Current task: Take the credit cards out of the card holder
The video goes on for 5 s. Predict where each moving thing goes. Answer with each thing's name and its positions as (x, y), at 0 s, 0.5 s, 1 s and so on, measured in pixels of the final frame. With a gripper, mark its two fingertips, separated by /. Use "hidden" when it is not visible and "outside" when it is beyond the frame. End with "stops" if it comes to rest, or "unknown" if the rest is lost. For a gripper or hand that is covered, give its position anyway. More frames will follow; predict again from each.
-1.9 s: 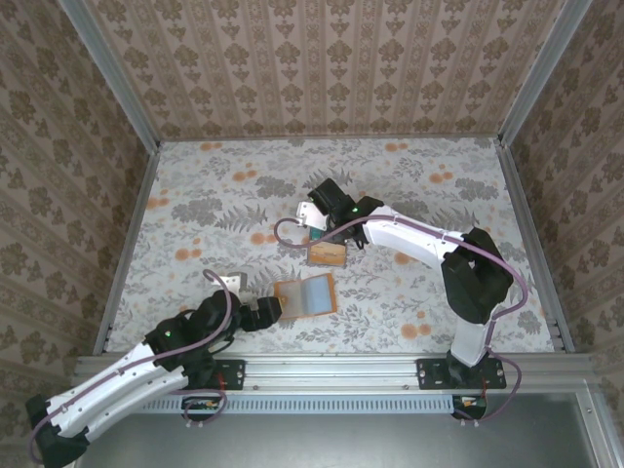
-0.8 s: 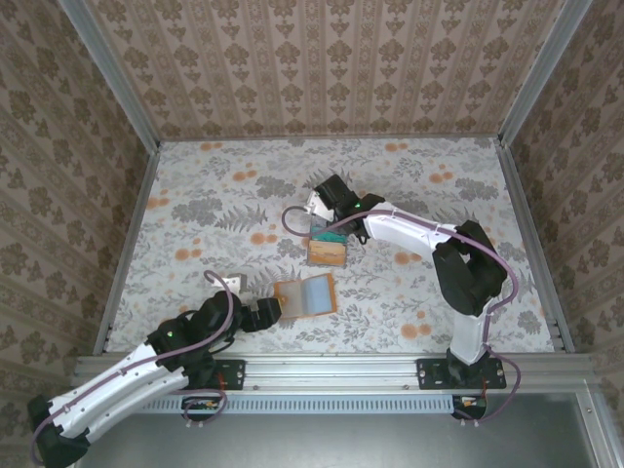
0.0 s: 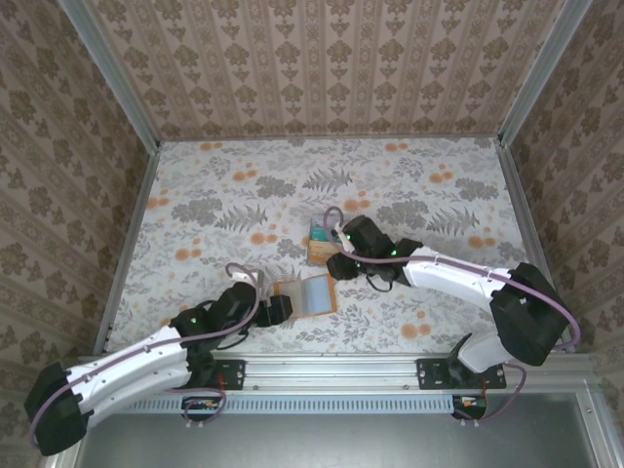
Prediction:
robot's left gripper: (264, 306)/(288, 304) (274, 307)/(293, 305) (276, 307)/(294, 305) (278, 308)/(296, 306) (283, 307)/(300, 305) (287, 305)/(306, 305) (293, 303)/(313, 303) (312, 302)/(327, 303) (289, 297)/(289, 297) (278, 301)/(278, 301) (276, 305)/(276, 305)
robot's right gripper: (331, 266)/(342, 261) (325, 291)/(336, 288) (327, 297)/(335, 295) (328, 298)/(335, 296) (327, 297)/(335, 295) (326, 297)/(334, 295) (326, 296)/(335, 293) (342, 285)/(352, 283) (322, 281)/(330, 279) (298, 296)/(301, 296) (297, 300)/(301, 300)

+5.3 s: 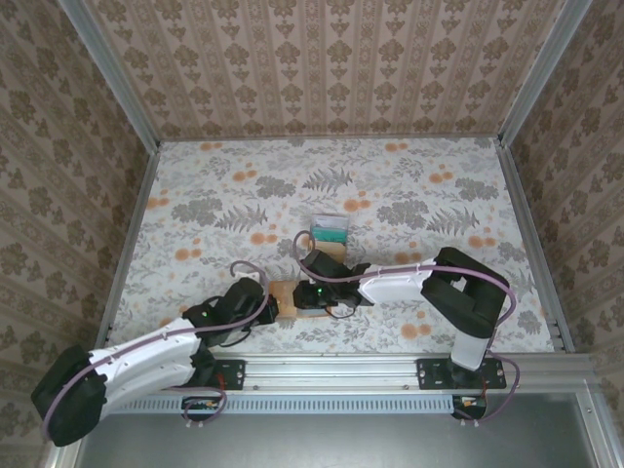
orange credit card: (284, 299) (284, 299) (284, 299) (285, 298) (290, 296) (293, 296) (301, 294) (308, 285) (317, 265) (321, 256) (324, 256)
robot's left gripper: (274, 306)/(275, 306) (274, 307)/(274, 307) (275, 307)/(275, 307) (274, 306)/(274, 306) (275, 305)/(275, 305) (275, 305)/(275, 305) (275, 305)/(275, 305) (274, 305)/(274, 305) (272, 305)/(272, 305) (256, 298)/(283, 294) (250, 300)/(277, 296)
robot's right gripper: (296, 302)/(301, 302) (294, 302)/(299, 302) (294, 301)/(296, 301) (296, 299)/(297, 300) (301, 298)/(302, 298) (296, 297)/(299, 298) (302, 297)/(302, 297) (318, 290)/(319, 290) (328, 269)/(329, 268) (329, 255)/(330, 254) (331, 249)/(331, 248)

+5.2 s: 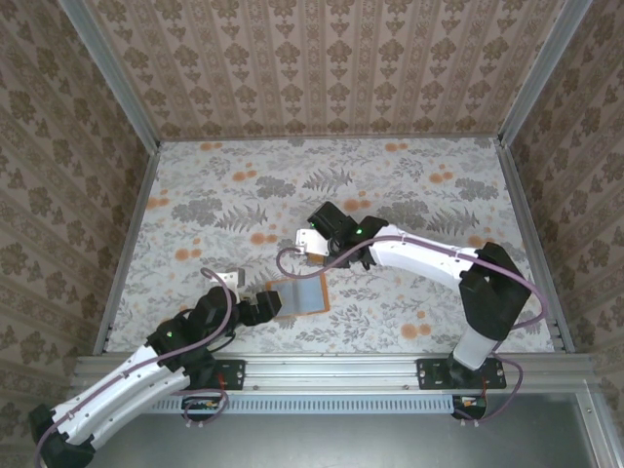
robot's left gripper: (249, 301)/(276, 297) (248, 302)/(275, 297) (248, 302)/(275, 298) (252, 303)/(279, 299) (258, 304)/(284, 299) (265, 303)/(286, 299) (270, 306)/(289, 302) (271, 306)/(290, 303) (275, 304)/(294, 301) (279, 304)/(298, 302) (280, 302)/(303, 300)
robot's right gripper: (330, 247)/(330, 246) (331, 251)/(331, 250) (333, 241)/(336, 232) (327, 250)/(334, 245) (326, 286)/(334, 283) (321, 297)/(329, 294) stops

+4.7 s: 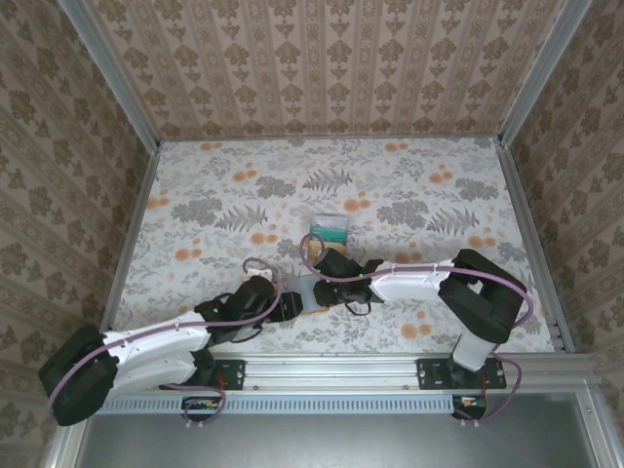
robot's left gripper: (279, 304)/(299, 302) (279, 302)/(306, 300) (274, 300)/(300, 297) (275, 303)/(280, 302) (272, 305)/(272, 305) stops
robot's right gripper: (319, 297)/(328, 294) (319, 296)/(327, 294) (322, 288)/(332, 285) (304, 284)/(307, 283) (290, 294)/(294, 293) (289, 297)/(294, 297) (289, 299)/(293, 299) (291, 298)/(292, 298) (297, 298)/(298, 298) (290, 297)/(294, 298) (295, 296)/(296, 296)

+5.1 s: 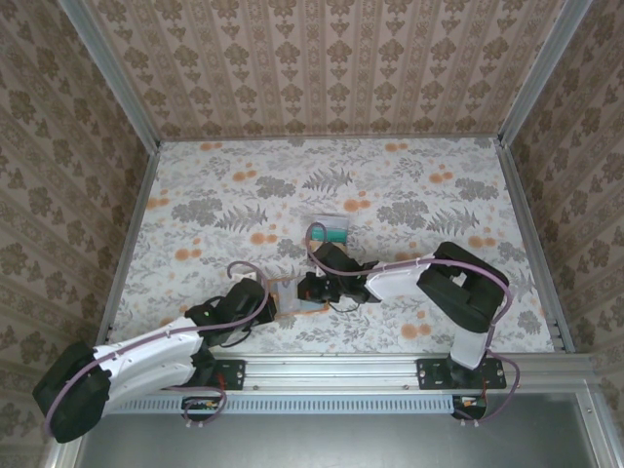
white credit card: (290, 295) (307, 291) (316, 255) (325, 232) (327, 222) stops
robot's left gripper: (271, 306)/(271, 306) (269, 307)/(269, 307) (265, 301)/(278, 299) (250, 298)/(279, 295) (240, 300)/(270, 297) (237, 297)/(266, 294) (237, 297)/(266, 294) (237, 297)/(266, 294) (246, 298)/(276, 295) (261, 301)/(284, 297) (270, 302)/(286, 299)
robot's right gripper: (298, 295)/(299, 295) (313, 288)/(314, 288) (324, 257)/(324, 257) (330, 230)/(331, 229) (330, 222)/(331, 222) (336, 222)/(336, 221) (333, 227)/(333, 226) (332, 219)/(336, 208) (327, 223)/(337, 214) (329, 279)/(337, 275) (322, 293)/(329, 291)

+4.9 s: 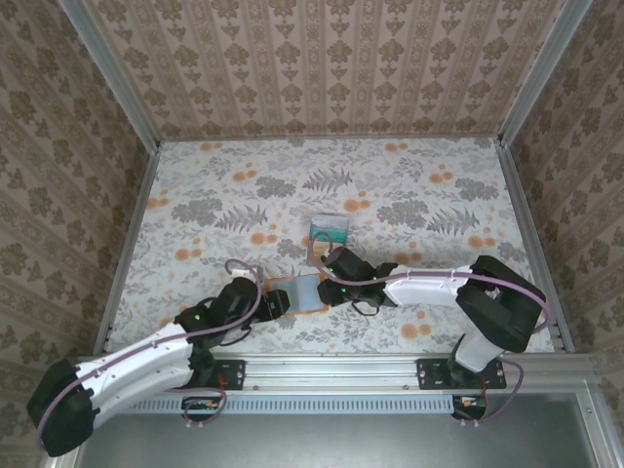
robot's left gripper: (269, 302)/(286, 298) (270, 306)/(286, 303) (272, 305)/(289, 302) (276, 303)/(293, 300) (273, 303)/(297, 299) (279, 301)/(300, 298) (298, 299)/(318, 298) (276, 287)/(291, 285) (268, 299)/(271, 298) stops
robot's right gripper: (322, 293)/(329, 291) (321, 295)/(327, 293) (321, 297)/(328, 295) (319, 296)/(326, 295) (318, 297)/(325, 295) (320, 295)/(328, 293) (331, 287)/(339, 285) (323, 285)/(330, 283) (294, 286)/(298, 285) (289, 296)/(293, 296) (290, 297)/(294, 297)

